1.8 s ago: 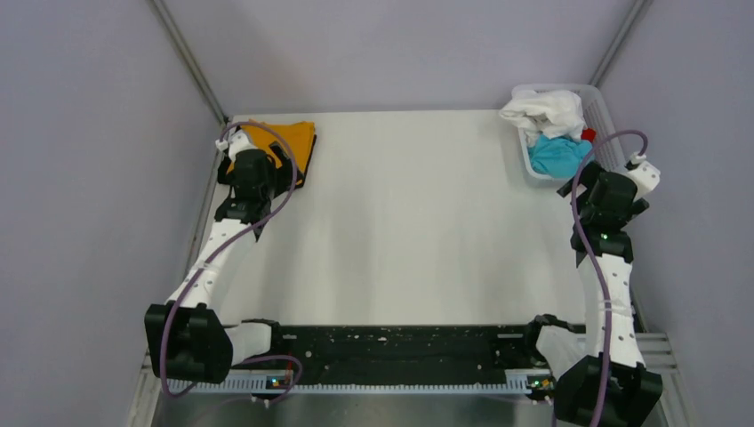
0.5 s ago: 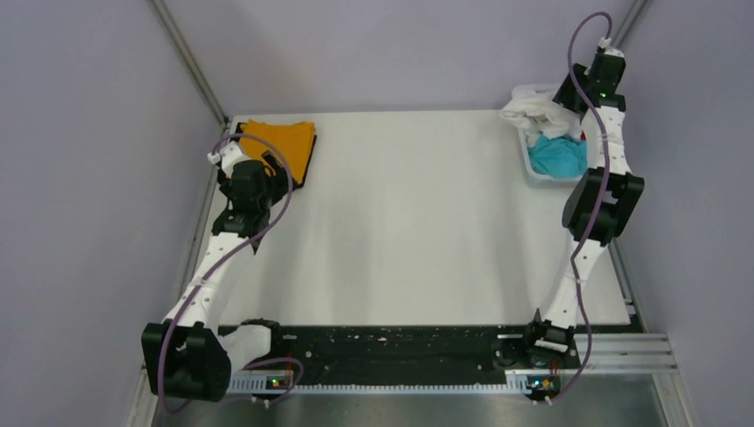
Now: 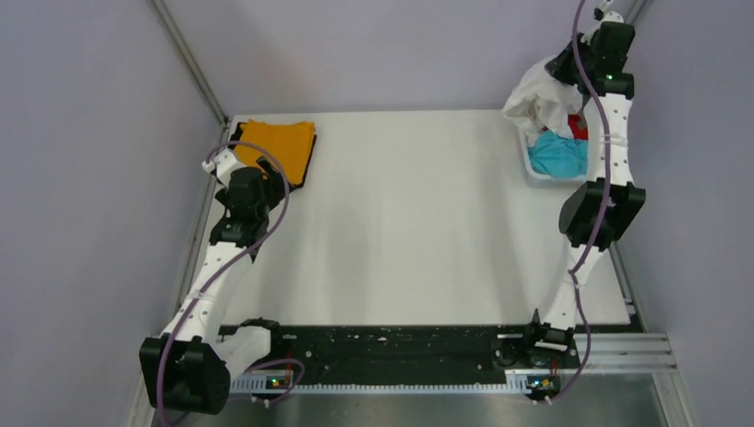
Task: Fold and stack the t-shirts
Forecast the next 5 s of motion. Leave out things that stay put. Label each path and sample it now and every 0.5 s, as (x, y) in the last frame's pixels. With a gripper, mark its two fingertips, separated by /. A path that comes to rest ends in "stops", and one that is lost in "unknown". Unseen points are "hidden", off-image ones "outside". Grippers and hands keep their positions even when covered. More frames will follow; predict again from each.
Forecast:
white t-shirt: (543, 100) (464, 139) (404, 189) (426, 200) (436, 204) (436, 204) (436, 204) (436, 204) (436, 206) (440, 205) (422, 138)
robot's left gripper: (255, 200)/(282, 178) (256, 200)/(283, 179) (252, 204)/(279, 183) (282, 235)/(309, 215) (302, 233)/(327, 216) (332, 213)/(334, 213) (326, 211)/(326, 211) (326, 214)/(326, 214) (323, 212)/(323, 212) (322, 205)/(322, 205) (304, 121)/(304, 121)
robot's right gripper: (545, 66)/(546, 66) (413, 48)/(414, 48) (439, 146)/(461, 145) (464, 171)/(499, 172) (505, 187)/(537, 201) (514, 197)/(548, 213) (492, 186)/(521, 200) (473, 161)/(496, 168) (474, 177)/(478, 178) (476, 161)/(476, 161) (501, 95)/(501, 95)

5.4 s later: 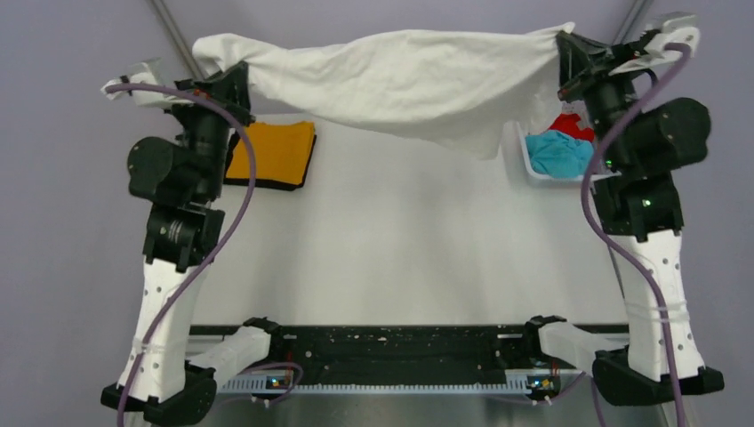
white t-shirt: (406, 85) (422, 162) (424, 226) (424, 226) (424, 227) (421, 226) (417, 199) (409, 108) (410, 93) (411, 78) (412, 77)
robot's left gripper: (240, 61)/(240, 61) (222, 70)/(222, 70) (321, 191)/(321, 191) (320, 197)/(320, 197) (320, 196)/(320, 196) (318, 193)/(318, 193) (308, 97)/(308, 97) (259, 32)/(259, 32) (210, 18)/(210, 18) (267, 5)/(267, 5) (261, 1)/(261, 1)
robot's right gripper: (561, 32)/(561, 31) (563, 59)/(564, 59) (467, 182)/(496, 186) (464, 219)/(497, 223) (460, 273)/(482, 277) (475, 255)/(475, 255) (510, 133)/(511, 133) (553, 55)/(554, 55) (583, 38)/(583, 38) (542, 27)/(542, 27) (573, 11)/(574, 11)

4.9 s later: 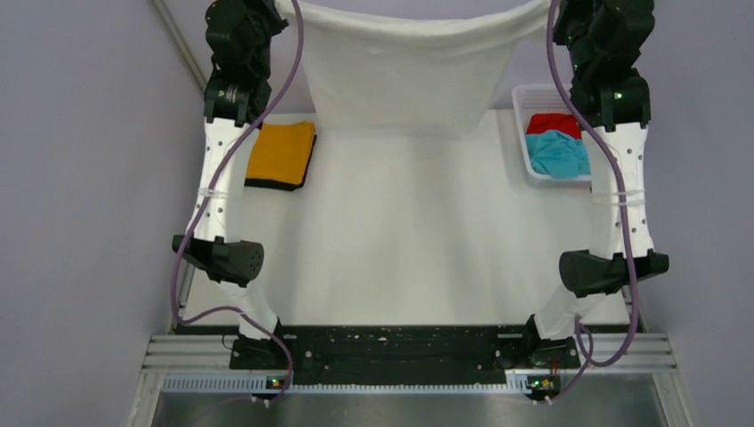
white t-shirt: (412, 66) (408, 119) (404, 172) (402, 208) (402, 206) (405, 213) (406, 225) (404, 226) (404, 226) (412, 188) (414, 185)
robot's left gripper: outside (288, 146)/(288, 146) (279, 218)/(308, 208) (304, 214)/(335, 203) (324, 246)/(354, 233) (331, 199)/(356, 184) (369, 155)/(390, 142) (340, 175)/(369, 166) (345, 228)/(374, 219) (357, 175)/(384, 168) (313, 205)/(345, 194)
robot's right gripper: (565, 2)/(565, 2) (529, 137)/(530, 137) (511, 240)/(535, 243) (483, 206)/(518, 210) (425, 177)/(452, 176) (437, 217)/(465, 217) (402, 262)/(425, 253) (439, 215)/(470, 211) (457, 221)/(488, 223) (463, 181)/(493, 187) (481, 167)/(513, 178)

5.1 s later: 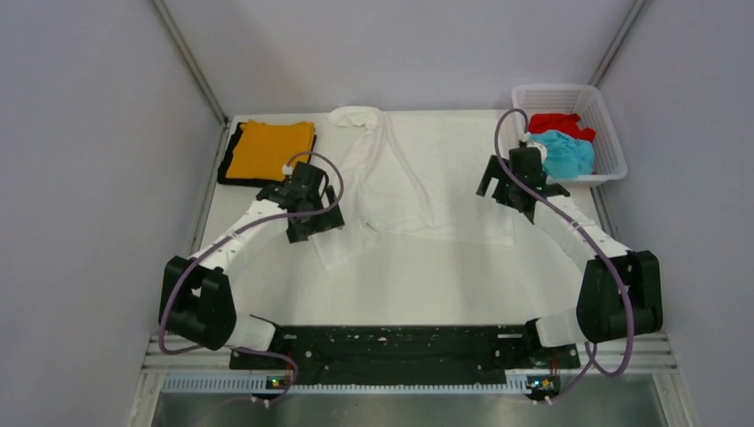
white t-shirt: (415, 184) (415, 184) (415, 184) (415, 184) (415, 184) (415, 182) (417, 178) (418, 175) (425, 149) (424, 142) (406, 184)
robot's left gripper: (308, 238)/(340, 227) (318, 264)/(337, 258) (322, 267)/(338, 264) (334, 266)/(334, 266) (334, 262)/(334, 262) (333, 262)/(333, 262) (333, 262)/(333, 262) (338, 228)/(338, 228) (314, 118)/(314, 118) (234, 65)/(234, 65) (109, 69)/(109, 69)
robot's right gripper: (483, 188)/(515, 199) (484, 195)/(516, 206) (485, 198)/(517, 209) (492, 201)/(524, 213) (503, 225)/(531, 238) (501, 238)/(520, 248) (505, 241)/(509, 244) (508, 218)/(508, 219) (546, 116)/(546, 116) (619, 60)/(620, 60) (698, 87)/(698, 87)

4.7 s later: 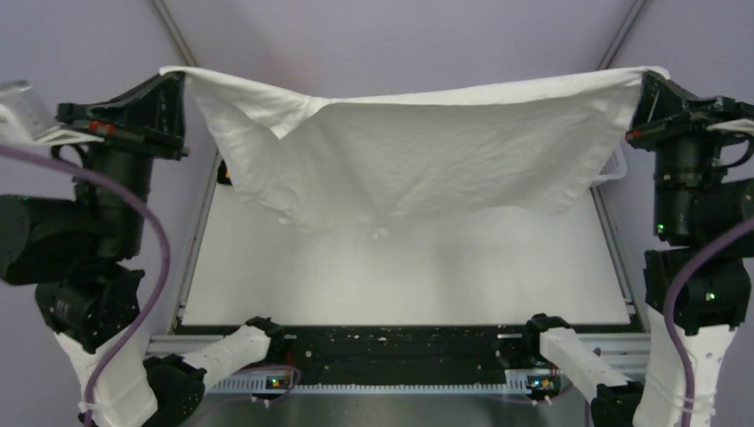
white t-shirt: (418, 150) (395, 214) (402, 232) (409, 249) (410, 247) (410, 244) (411, 244) (412, 244) (412, 241) (410, 230) (410, 226)
robot's left gripper: (179, 65)/(179, 65) (123, 65)/(123, 65) (305, 113)/(305, 113) (323, 167)/(323, 167) (321, 147)/(321, 147) (309, 135)/(336, 125) (332, 157)/(358, 147) (344, 171)/(367, 157) (352, 168)/(373, 152) (368, 138)/(383, 118) (367, 111)/(381, 92)
robot's right gripper: (652, 69)/(653, 69) (689, 91)/(689, 91) (534, 161)/(534, 161) (503, 192)/(504, 192) (507, 161)/(507, 161) (499, 140)/(520, 149) (465, 161)/(495, 168) (454, 183)/(483, 188) stops

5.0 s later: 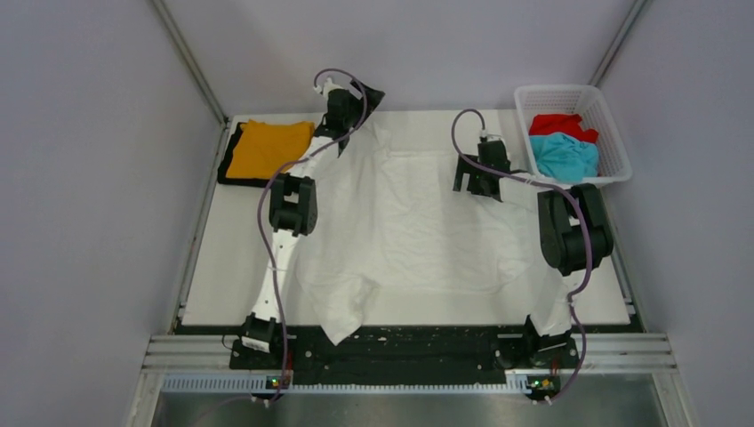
white t-shirt: (410, 225) (410, 225) (413, 234) (418, 244) (420, 246) stops
robot's left gripper: (367, 111)/(381, 93) (344, 124)/(368, 110) (342, 190)/(366, 177) (336, 220)/(362, 206) (308, 214)/(327, 204) (321, 219)/(321, 219) (350, 210)/(350, 210) (372, 228)/(396, 227) (344, 217)/(364, 210) (353, 223)/(362, 221) (340, 215)/(340, 215)
robot's right gripper: (457, 186)/(487, 190) (464, 181)/(495, 187) (466, 197)/(496, 204) (476, 209)/(507, 218) stops

